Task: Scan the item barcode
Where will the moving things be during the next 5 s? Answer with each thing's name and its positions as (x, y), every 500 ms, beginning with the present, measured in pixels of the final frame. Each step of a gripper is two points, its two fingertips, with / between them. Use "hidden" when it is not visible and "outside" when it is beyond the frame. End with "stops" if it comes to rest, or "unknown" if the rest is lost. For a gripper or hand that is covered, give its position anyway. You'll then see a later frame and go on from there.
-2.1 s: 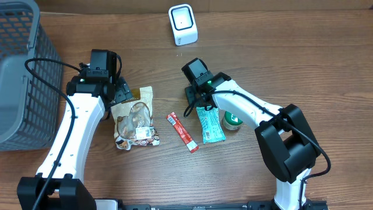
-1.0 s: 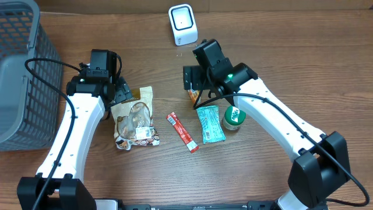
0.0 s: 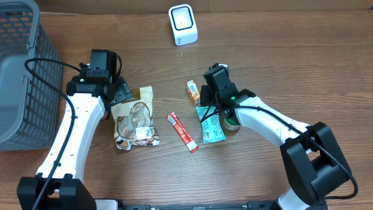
small orange tissue pack: (194, 92) (194, 92) (194, 92) (194, 92) (194, 92) (192, 92) (190, 93) (184, 93) (178, 95) stops
robot's right gripper: (208, 92)/(208, 92) (208, 94)/(210, 94) (209, 94)/(210, 94) (212, 84)/(212, 84) (207, 90)/(207, 90) (199, 94)/(199, 94) (196, 94)/(196, 94) (188, 94)/(188, 94) (185, 97)/(190, 97) (191, 96)/(198, 99) (189, 81)/(200, 84)

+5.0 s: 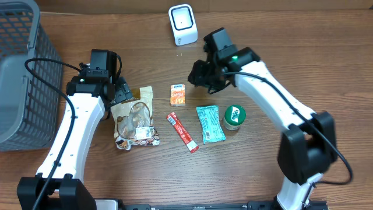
small orange tissue pack: (178, 95) (178, 95) (178, 96) (178, 96) (176, 97) (175, 98) (175, 98) (174, 98) (173, 98) (178, 89) (184, 59)
robot's right gripper: (189, 81)/(200, 84) (182, 94)/(191, 95) (183, 96)/(190, 97) (182, 97)/(186, 97) (182, 97)/(186, 97) (180, 98)/(185, 99) (179, 98)/(185, 99) (179, 98)/(186, 100) (179, 100)/(179, 100) (189, 93)/(189, 93) (189, 66)/(189, 66)

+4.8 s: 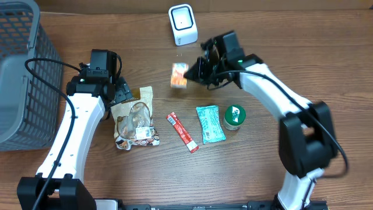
small orange tissue pack: (180, 75) (192, 35) hidden hidden hidden hidden hidden hidden hidden (259, 71) (269, 95)
robot's right gripper: (185, 75)/(185, 75) (202, 33)/(202, 33) outside (192, 4)/(192, 4) (192, 17)/(192, 17) (188, 15)/(188, 15) (187, 19)/(187, 19) (191, 25)/(191, 25) (233, 32)/(233, 32) (270, 67)/(270, 67) (274, 98)/(274, 98)

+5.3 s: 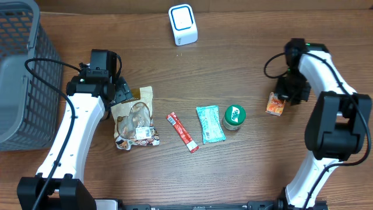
small orange tissue pack: (276, 104) (276, 104) (276, 104) (279, 106) (283, 108) (284, 109) (284, 109) (284, 109) (284, 109) (284, 109) hidden
robot's right gripper: (284, 103)/(290, 104) (278, 96)/(287, 100) (258, 93)/(265, 96) (265, 101)/(274, 104) (267, 99)/(276, 102) (256, 84)/(283, 95) (233, 97)/(261, 101) (227, 110)/(254, 110) (225, 109)/(250, 109) (220, 112)/(244, 112) (223, 118)/(247, 118)

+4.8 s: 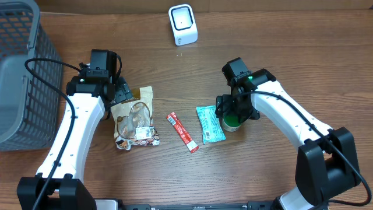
green-lidded jar: (233, 119) (233, 119) (235, 119) (237, 120) (237, 120) (237, 120) (237, 120) (238, 120) (238, 117) (236, 99) (230, 80)
robot's right gripper: (220, 115)/(244, 115) (225, 117)/(248, 118) (230, 118)/(252, 119) (228, 117)/(252, 118) (229, 119)/(252, 121) (228, 122)/(250, 123) (227, 121)/(249, 121) (228, 121)/(248, 121) (230, 122)/(248, 121) (226, 108)/(245, 108) (221, 78)/(242, 78)

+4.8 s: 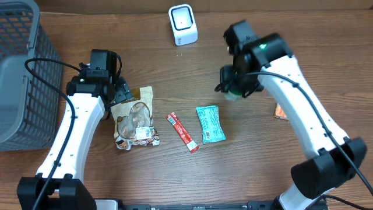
green-lidded jar: (235, 88) (223, 68) (216, 53) (208, 37) (200, 25) (191, 15) (187, 7) (188, 4) (189, 5) (188, 5) hidden
robot's right gripper: (225, 88)/(245, 87) (214, 70)/(234, 70) (211, 63)/(231, 62) (201, 45)/(220, 45) (189, 12)/(208, 11) (180, 15)/(195, 14) (179, 8)/(194, 8) (182, 3)/(197, 3) (183, 5)/(198, 5) (181, 7)/(196, 7) outside

